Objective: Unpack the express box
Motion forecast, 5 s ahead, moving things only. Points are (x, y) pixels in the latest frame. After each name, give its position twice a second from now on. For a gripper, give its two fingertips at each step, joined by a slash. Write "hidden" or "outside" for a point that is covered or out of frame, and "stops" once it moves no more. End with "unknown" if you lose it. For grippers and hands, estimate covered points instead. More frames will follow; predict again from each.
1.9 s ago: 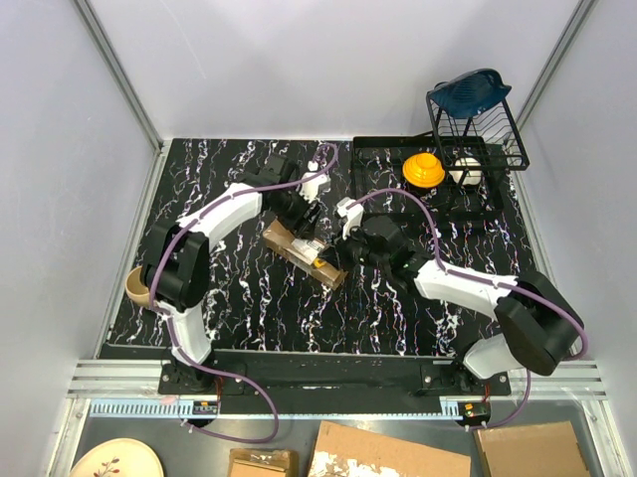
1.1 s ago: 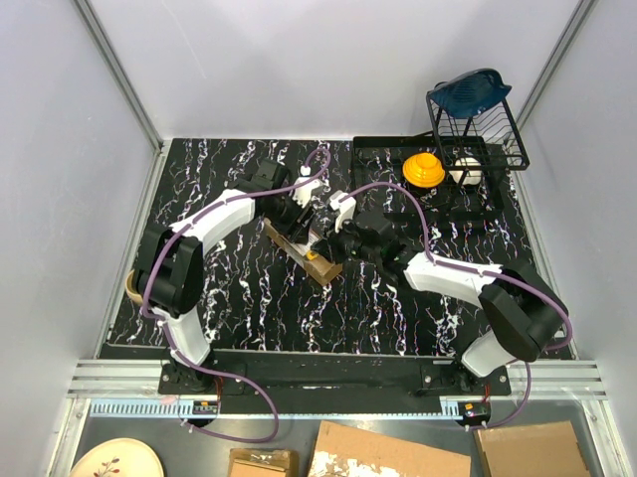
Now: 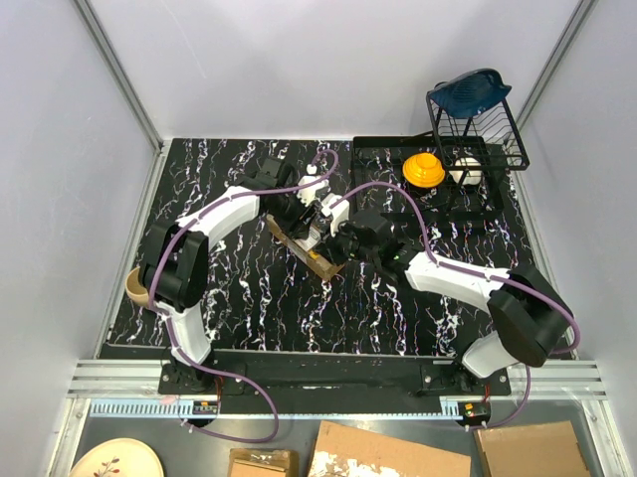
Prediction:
brown cardboard box with white label: (305, 246) (304, 246) (304, 246) (304, 246) (304, 246) (301, 243) (301, 241) (301, 241) (303, 242) (303, 259) (299, 267)
yellow utility knife: (320, 251) (324, 255) (328, 258) (335, 263) (338, 266) (345, 265) (349, 254) (354, 246) (355, 239) (343, 222) (325, 207)
left gripper: (292, 236)/(304, 236) (291, 236)/(304, 236) (291, 236)/(304, 236) (291, 235)/(304, 236) (291, 235)/(304, 236) (275, 229)/(289, 230) (240, 215)/(251, 218) (234, 209)/(244, 213) (247, 222)/(258, 225) (248, 265)/(260, 262) (251, 285)/(268, 279)
right gripper: (317, 247)/(321, 255) (322, 251)/(327, 259) (326, 254)/(331, 262) (333, 259)/(338, 267) (335, 262)/(341, 270) (342, 261)/(348, 268) (346, 251)/(352, 258) (351, 242)/(357, 249) (352, 235)/(358, 242) (340, 218)/(347, 224) (322, 203)/(328, 210)

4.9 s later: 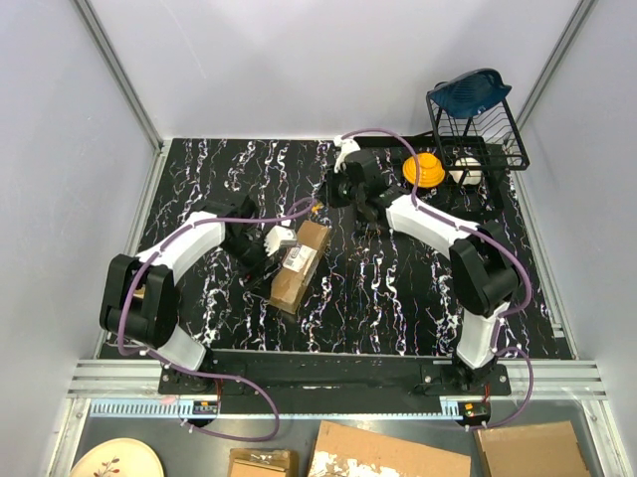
yellow utility knife: (321, 204) (340, 224) (334, 226) (323, 221) (333, 225) (333, 235) (326, 244) (324, 246) (324, 248) (323, 252) (322, 263)
left gripper: (252, 287)/(269, 281) (247, 275)/(263, 271) (254, 277)/(269, 271) (253, 264)/(268, 261) (262, 245)/(275, 247) (274, 240)/(286, 243) (274, 238)/(285, 241) (274, 238)/(285, 241) (274, 238)/(285, 241) (274, 238)/(284, 239) (280, 240)/(290, 240)
right gripper: (318, 200)/(324, 207) (337, 220)/(343, 225) (331, 222)/(338, 227) (320, 217)/(327, 222) (330, 221)/(336, 227) (331, 231)/(335, 239) (324, 240)/(328, 248) (322, 242)/(326, 250) (322, 244)/(326, 252) (321, 248)/(325, 256) (320, 258)/(324, 266)

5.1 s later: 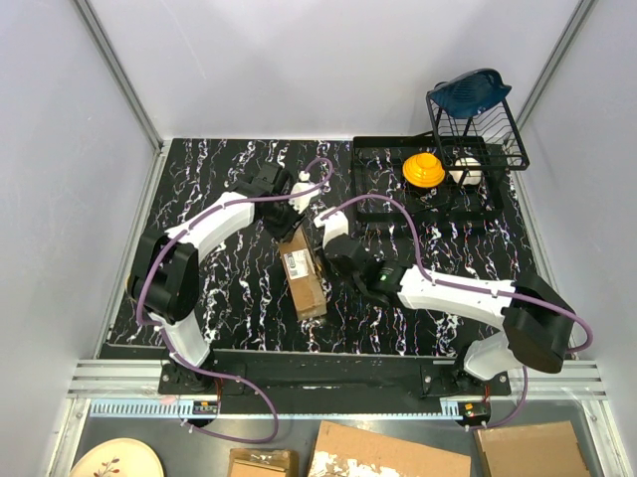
brown cardboard box with white label: (302, 271) (298, 273) (294, 271) (289, 267) (290, 267) (290, 267) (291, 268) (298, 266) (299, 265) (308, 257) (317, 249)
yellow utility knife: (321, 264) (317, 270) (312, 278) (312, 281) (319, 279) (322, 281) (318, 288) (291, 297) (318, 258) (338, 228) (339, 228)
left gripper: (281, 241)/(291, 241) (280, 239)/(290, 239) (278, 234)/(288, 235) (273, 229)/(283, 232) (270, 236)/(281, 239) (273, 270)/(284, 274) (276, 270)/(286, 275) (279, 245)/(292, 252) (255, 259)/(270, 265) (244, 275)/(259, 279) (257, 277)/(272, 283)
right gripper: (320, 259)/(323, 267) (315, 266)/(320, 273) (310, 273)/(315, 280) (309, 276)/(315, 282) (316, 274)/(323, 280) (320, 277)/(326, 284) (316, 283)/(321, 291) (289, 292)/(295, 300) (317, 254)/(321, 262) (337, 224)/(340, 232) (338, 225)/(340, 233)

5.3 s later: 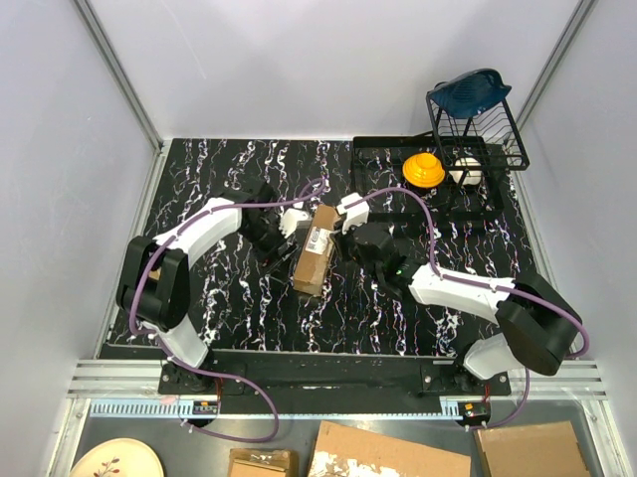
brown cardboard box with white label: (317, 249) (314, 256) (312, 261) (315, 262) (317, 264) (318, 265) (318, 266) (318, 266) (318, 266) (318, 267) (318, 272)
yellow utility knife: (336, 236) (333, 244) (327, 252) (317, 260) (306, 269) (300, 270) (296, 266) (294, 262) (293, 260) stops
left gripper: (269, 272)/(284, 279) (278, 274)/(292, 279) (280, 268)/(293, 273) (270, 252)/(283, 257) (259, 236)/(273, 241) (259, 233)/(272, 238) (266, 241)/(279, 247) (271, 245)/(283, 251) stops
right gripper: (335, 234)/(337, 241) (332, 240)/(334, 248) (327, 248)/(329, 256) (317, 256)/(318, 264) (307, 265)/(308, 273) (301, 266)/(302, 274) (297, 262)/(299, 270) (295, 258)/(298, 266) (294, 256)/(297, 264) stops

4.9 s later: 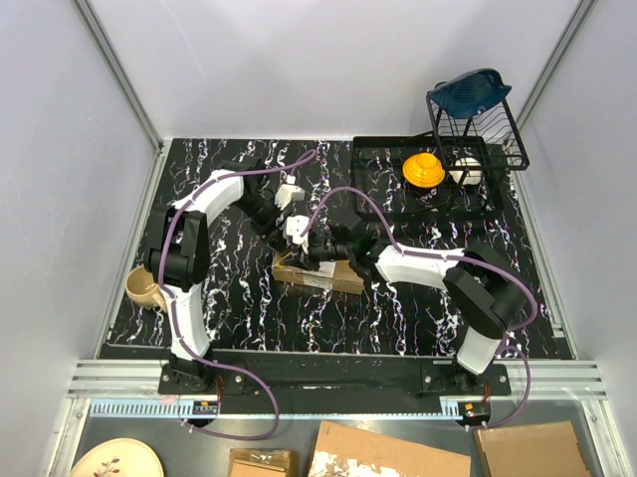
brown cardboard box with white label: (318, 271) (318, 274) (321, 273) (326, 271) (326, 271) (325, 271) (324, 270) (323, 270) (318, 270) (302, 273) (290, 279)
yellow utility knife: (292, 256) (293, 264) (303, 270) (309, 272) (315, 267) (324, 260) (350, 259) (384, 263) (373, 269) (362, 269) (364, 269)
left gripper: (272, 245)/(284, 252) (273, 247)/(285, 254) (276, 249)/(288, 256) (279, 251)/(291, 259) (278, 251)/(290, 259) (277, 251)/(289, 259) (291, 249)/(303, 255) (314, 245)/(327, 251) (311, 251)/(323, 257) (293, 255)/(305, 261) (282, 260)/(295, 266)
right gripper: (293, 252)/(296, 260) (292, 260)/(295, 268) (301, 265)/(303, 273) (306, 267)/(308, 275) (313, 263)/(314, 271) (323, 256)/(323, 264) (350, 255)/(351, 263) (384, 259)/(387, 267) (372, 265)/(375, 273) (362, 265)/(365, 273) (364, 265)/(367, 273)

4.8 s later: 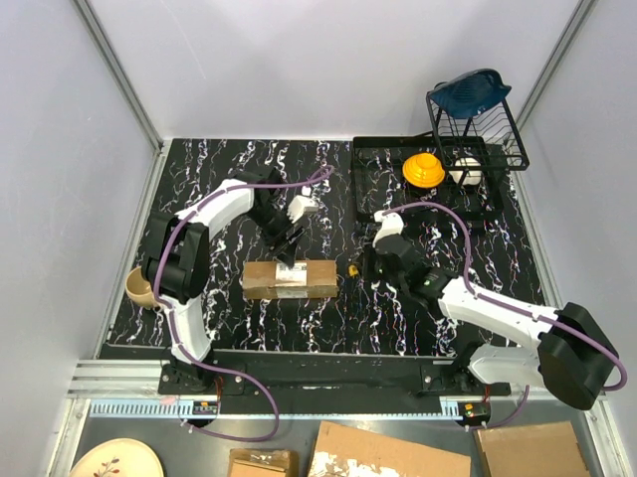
yellow utility knife: (359, 268) (376, 271) (369, 271) (370, 269) (367, 267) (364, 266) (370, 263) (380, 258) (385, 262) (387, 269) (390, 276)
left gripper: (280, 259)/(292, 266) (288, 261)/(302, 266) (288, 258)/(301, 261) (298, 282)/(313, 280) (301, 289)/(317, 286) (293, 283)/(311, 279) (283, 282)/(301, 278) (272, 285)/(291, 281) (268, 287)/(288, 283) stops
right gripper: (359, 264)/(362, 272) (375, 266)/(379, 275) (371, 265)/(375, 275) (372, 263)/(376, 273) (371, 262)/(375, 271) (367, 261)/(371, 270) (372, 257)/(376, 266) (379, 253)/(384, 262) (382, 254)/(390, 263) (384, 257)/(400, 265) (389, 268)/(407, 275)

